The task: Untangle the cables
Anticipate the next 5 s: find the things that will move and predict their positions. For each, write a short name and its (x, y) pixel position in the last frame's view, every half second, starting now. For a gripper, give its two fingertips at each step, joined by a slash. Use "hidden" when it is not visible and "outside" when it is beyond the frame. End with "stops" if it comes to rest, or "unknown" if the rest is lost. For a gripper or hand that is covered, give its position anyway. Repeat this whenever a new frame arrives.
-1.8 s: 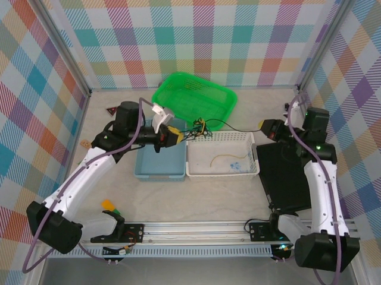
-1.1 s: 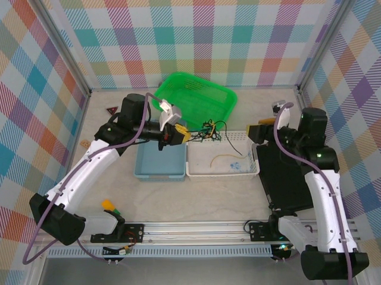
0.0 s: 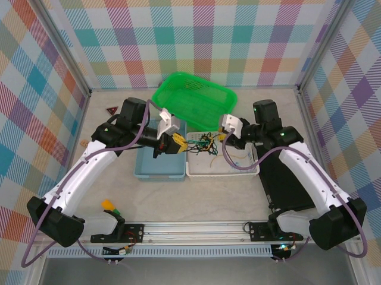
black cable: (206, 144) (211, 126) (214, 124) (209, 130) (207, 133) (211, 132) (211, 129) (207, 129) (206, 131) (209, 127) (213, 118)
green cable: (201, 145) (205, 129) (211, 126) (208, 133) (206, 137) (209, 137) (210, 132) (205, 129) (204, 133) (204, 130) (200, 123)
yellow cable: (211, 140) (212, 121) (213, 118) (209, 126) (206, 130) (208, 129) (208, 124) (204, 123) (204, 125) (204, 124) (196, 121)
robot's left gripper: (187, 146)/(187, 147) (187, 139)/(188, 145) (181, 126)/(188, 146) (186, 127)/(189, 146) (199, 129)/(200, 147) (204, 126)/(206, 135) (204, 121)/(209, 139) (201, 120)/(207, 136) (204, 128)/(204, 130) (202, 126)/(203, 127) (194, 124)/(195, 125)
robot's right gripper: (220, 137)/(221, 131) (222, 109)/(222, 108) (220, 105)/(220, 104) (211, 113)/(211, 113) (206, 115)/(206, 114) (204, 114)/(204, 114) (207, 110)/(207, 109) (207, 107)/(207, 107) (205, 109)/(205, 109) (217, 103)/(217, 102) (231, 103)/(231, 103)

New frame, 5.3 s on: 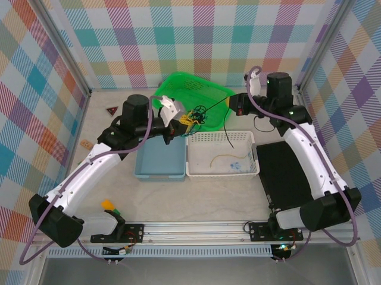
black cable: (211, 117) (251, 94) (271, 93) (258, 96) (239, 114) (226, 126) (223, 126) (221, 125) (220, 127) (215, 123) (212, 121)
green cable: (196, 120) (246, 95) (279, 96) (266, 99) (243, 120) (226, 134) (221, 131) (216, 127) (217, 132) (210, 126) (207, 123)
yellow cable: (192, 119) (245, 94) (280, 92) (262, 93) (238, 115) (220, 130) (215, 130) (211, 128) (211, 131) (206, 126) (204, 124)
robot's left gripper: (189, 122)/(189, 123) (172, 135)/(172, 135) (170, 138)/(173, 142) (166, 122)/(176, 139) (176, 117)/(187, 136) (189, 120)/(198, 139) (199, 123)/(206, 139) (206, 128)/(212, 143) (202, 128)/(212, 132) (194, 134)/(206, 133) (201, 137)/(210, 135)
robot's right gripper: (232, 99)/(232, 99) (269, 81)/(269, 81) (283, 71)/(283, 71) (256, 71)/(256, 71) (238, 89)/(238, 88) (228, 102)/(228, 102) (222, 107)/(222, 107) (221, 106)/(221, 106) (219, 107)/(219, 107) (218, 103)/(218, 103) (216, 103)/(216, 103)

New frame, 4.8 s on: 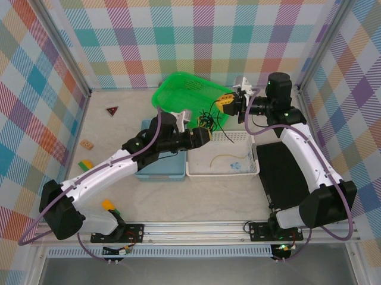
black cable: (213, 121) (212, 121) (211, 121) (212, 119) (217, 115) (247, 105) (264, 100) (260, 104) (248, 117) (235, 131) (225, 138)
green cable: (207, 122) (208, 124) (209, 125) (208, 121) (205, 118) hidden hidden (268, 108) (254, 123) (237, 139) (227, 146)
yellow cable: (204, 123) (204, 124) (205, 125) (203, 122) (199, 120) hidden hidden (264, 106) (249, 122) (232, 140) (221, 147)
robot's left gripper: (201, 138)/(211, 137) (201, 134)/(208, 132) (204, 131)/(207, 130) (205, 132)/(205, 132) (198, 131)/(198, 131) (192, 133)/(193, 133) (192, 137)/(199, 138) (191, 129)/(204, 138) (193, 124)/(205, 143) (201, 124)/(207, 146) (211, 121)/(216, 143)
robot's right gripper: (217, 103)/(217, 103) (215, 103)/(215, 102) (212, 102)/(212, 102) (216, 99)/(216, 99) (236, 95)/(236, 95) (264, 83)/(264, 83) (279, 76)/(279, 76) (258, 80)/(258, 80) (247, 96)/(247, 96) (237, 109)/(237, 109) (227, 114)/(227, 114)

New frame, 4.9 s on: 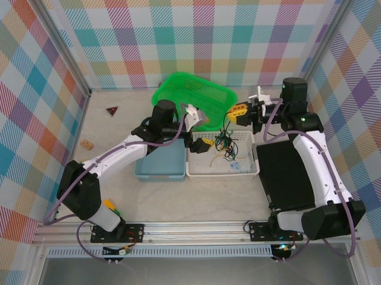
black cable: (226, 139) (223, 132) (225, 128) (225, 123) (227, 121) (227, 121) (223, 118) (223, 117) (226, 117) (223, 115) (220, 113)
green cable: (227, 147) (221, 135) (221, 130) (218, 126) (216, 123) (213, 122) (214, 117) (216, 114) (218, 113) (217, 112) (216, 110)
yellow cable: (221, 149) (217, 134) (216, 130) (215, 130) (212, 129) (208, 127) (208, 122) (211, 119) (214, 117) (211, 116) (209, 114)
robot's left gripper: (209, 121)/(214, 143) (218, 125)/(221, 146) (222, 134)/(223, 138) (217, 130)/(218, 135) (214, 129)/(215, 134) (210, 126)/(211, 130) (207, 124)/(209, 127) (211, 119)/(212, 120) (213, 118)/(214, 120) (213, 120)/(214, 122) (211, 118)/(214, 124)
robot's right gripper: (228, 115)/(228, 114) (226, 111)/(226, 111) (226, 107)/(226, 107) (240, 96)/(240, 96) (248, 102)/(248, 102) (251, 102)/(251, 102) (245, 111)/(249, 108) (241, 119)/(245, 114) (230, 125)/(232, 126) (222, 123)/(223, 125) (221, 117)/(221, 117)

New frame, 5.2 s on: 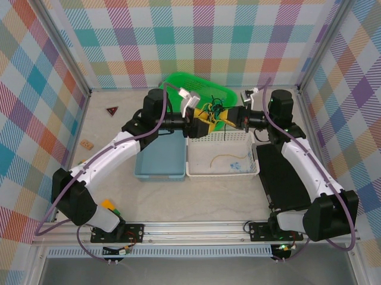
black cable: (218, 112) (218, 113) (218, 114) (216, 115) (214, 116) (214, 118) (214, 118) (213, 117) (210, 118) (211, 120) (219, 122)
green cable: (216, 109) (216, 109) (215, 109) (212, 111) (208, 114) (208, 117) (208, 118) (208, 117) (207, 118) (210, 119) (219, 118)
yellow cable: (208, 113) (208, 114) (208, 115) (208, 115) (208, 116) (208, 118) (208, 119) (207, 119) (207, 121) (214, 120) (230, 114)
robot's left gripper: (210, 117)/(215, 127) (205, 118)/(210, 133) (203, 114)/(209, 128) (205, 121)/(206, 122) (204, 121)/(204, 122) (205, 126)/(205, 126) (205, 126)/(205, 126) (205, 126)/(205, 126) (205, 126)/(205, 127) (201, 124)/(201, 125) (198, 123)/(199, 123)
robot's right gripper: (221, 115)/(221, 115) (221, 113)/(221, 113) (217, 116)/(217, 116) (216, 114)/(217, 118) (227, 123)/(231, 123) (215, 141)/(218, 131) (213, 132)/(214, 123) (209, 133)/(211, 123) (208, 122)/(208, 122) (231, 112)/(231, 112) (251, 111)/(251, 111)

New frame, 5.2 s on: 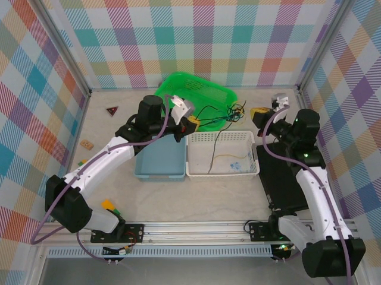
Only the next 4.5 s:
black cable: (223, 123) (212, 126) (202, 129) (198, 129) (199, 127) (199, 123) (201, 119) (201, 113) (198, 110) (196, 108)
green cable: (223, 117) (211, 120) (199, 122) (195, 123) (196, 122) (197, 118) (198, 115) (199, 115) (196, 113) (193, 113)
yellow cable: (236, 111) (219, 116) (203, 121) (197, 123) (199, 123) (199, 120) (200, 116) (201, 112) (199, 110) (194, 108)
robot's left gripper: (198, 122)/(198, 122) (188, 122)/(188, 123) (189, 118)/(189, 118) (192, 113)/(192, 114) (192, 112)/(192, 112) (192, 107)/(192, 107) (195, 103)/(196, 104) (202, 105)/(202, 106) (207, 102)/(207, 102) (199, 92)/(200, 93)
robot's right gripper: (255, 110)/(255, 110) (284, 91)/(284, 91) (256, 102)/(266, 99) (221, 135)/(226, 126) (215, 127)/(218, 131) (209, 126)/(211, 132) (207, 120)/(208, 125) (201, 115)/(202, 120) (197, 112)/(197, 114) (206, 114)/(206, 114)

